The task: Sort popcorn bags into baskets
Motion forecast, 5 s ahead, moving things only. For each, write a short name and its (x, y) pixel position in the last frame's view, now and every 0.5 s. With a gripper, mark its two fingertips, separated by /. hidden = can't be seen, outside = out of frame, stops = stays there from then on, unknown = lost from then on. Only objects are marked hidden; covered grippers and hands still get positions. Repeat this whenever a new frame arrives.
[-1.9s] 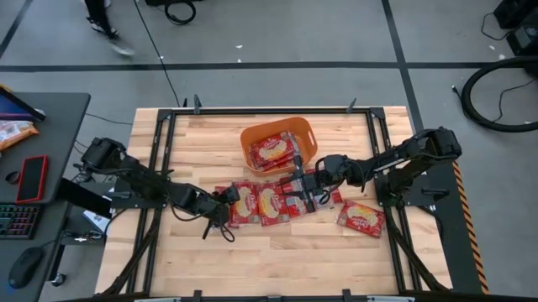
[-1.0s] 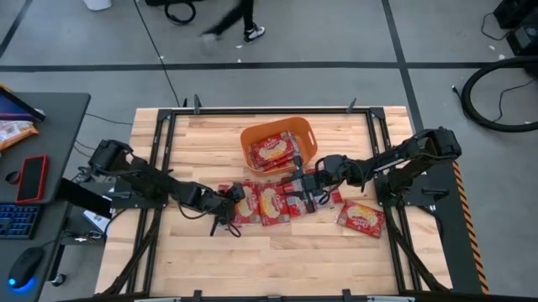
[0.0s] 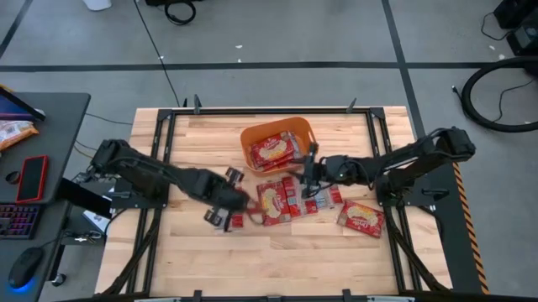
red popcorn bag: (247, 195) (264, 156) (270, 149) stops
robot's left gripper: (235, 196)/(234, 197) (268, 162)/(268, 163) (267, 145)/(267, 146) (265, 141)/(268, 146) (270, 194)/(266, 202) (236, 208)/(231, 215) (232, 208)/(228, 217) (231, 220)/(227, 229) (238, 222)/(230, 228) stops
robot's right gripper: (284, 169)/(286, 161) (305, 145)/(310, 139) (319, 139)/(324, 134) (315, 141)/(321, 136) (314, 143)/(319, 137) (310, 145)/(315, 139) stops

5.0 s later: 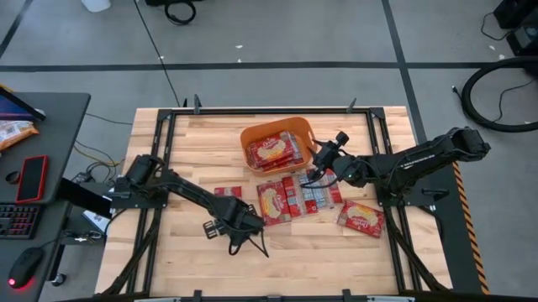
robot's left gripper: (235, 225)/(228, 228) (228, 222)/(225, 223) (235, 216)/(235, 216) (234, 216)/(230, 219) (228, 217)/(220, 220) (227, 218)/(223, 219) (222, 216)/(220, 217) (217, 206)/(216, 208) (224, 202)/(225, 205) (225, 195)/(229, 204) (218, 199)/(222, 205)

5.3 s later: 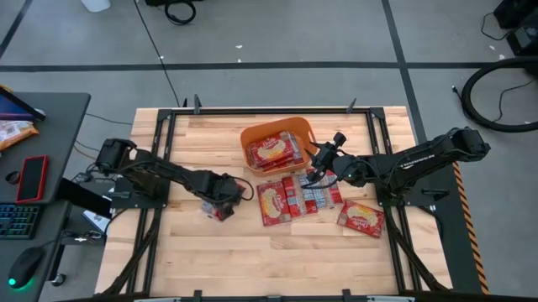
red popcorn bag with blue label: (224, 200) (234, 204) (263, 182) (276, 154) (272, 148) stops
red popcorn bag: (274, 203) (274, 203) (274, 203) (274, 203) (274, 203) (274, 203) (274, 202) (273, 201) (271, 199) (273, 178) (276, 149)
robot's left gripper: (221, 198)/(222, 200) (223, 197)/(223, 197) (260, 183)/(260, 184) (272, 143)/(272, 144) (271, 142)/(271, 145) (278, 173)/(276, 181) (269, 202)/(264, 208) (265, 198)/(257, 203) (261, 200)/(260, 201) (272, 193)/(272, 193) (270, 152)/(270, 153)
robot's right gripper: (305, 148)/(309, 142) (305, 148)/(309, 142) (309, 144)/(314, 138) (326, 133)/(333, 129) (327, 132)/(334, 128) (326, 133)/(332, 129) stops

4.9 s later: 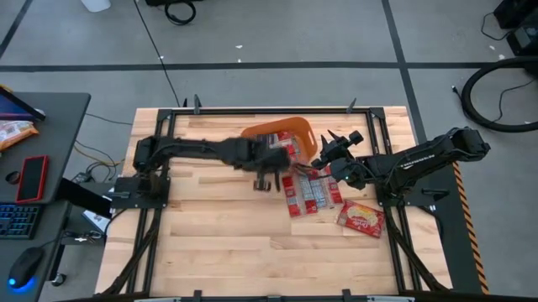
robot's left gripper: (272, 161)/(272, 162) (267, 140)/(268, 143) (267, 154)/(267, 159) (261, 152)/(261, 157) (254, 150)/(255, 156) (242, 144)/(244, 149) (228, 149)/(229, 154) stops
robot's right gripper: (322, 135)/(328, 130) (322, 134)/(328, 130) (317, 139)/(323, 134) (297, 162)/(299, 155) (294, 181)/(295, 175) (323, 190)/(326, 184) (342, 203)/(345, 197) (348, 218)/(351, 211) (357, 232)/(361, 220) (357, 235)/(361, 225) (357, 228)/(361, 220)

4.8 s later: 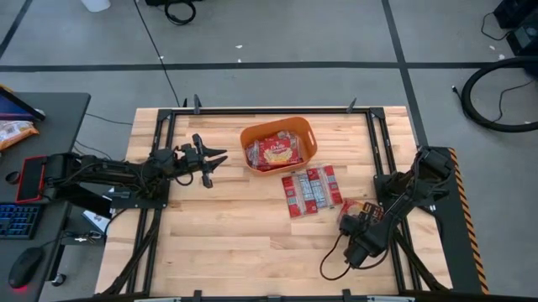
red popcorn bag: (361, 216) (361, 215) (342, 200) (300, 174) (277, 152) (277, 147) (277, 143) stops
robot's left gripper: (227, 151)/(228, 156) (227, 150)/(228, 155) (227, 150)/(228, 155) (227, 151)/(229, 156) (220, 152)/(221, 157) (210, 148)/(212, 152) (207, 143)/(210, 147) stops
robot's right gripper: (357, 231)/(362, 221) (360, 226)/(361, 225) (341, 204)/(341, 203) (302, 178)/(303, 177) (280, 156)/(281, 155) (277, 143)/(278, 140) (277, 153)/(278, 144) (293, 181)/(293, 172) (326, 189)/(329, 180) (335, 185)/(338, 175) (339, 192)/(343, 181)

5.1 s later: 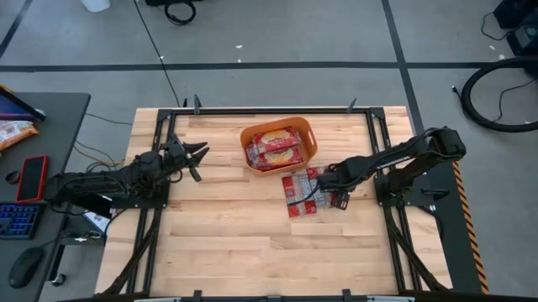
red popcorn bag with blue label: (324, 187) (324, 187) (324, 187) (324, 187) (324, 187) (328, 186) (345, 179) stops
robot's right gripper: (339, 194)/(343, 183) (339, 191)/(344, 181) (326, 193)/(331, 183) (319, 194)/(323, 182) (318, 194)/(322, 183) (317, 202)/(321, 191) (342, 197)/(345, 185) (341, 195)/(345, 183) (343, 197)/(349, 186) (337, 197)/(344, 187) (327, 196)/(334, 185)

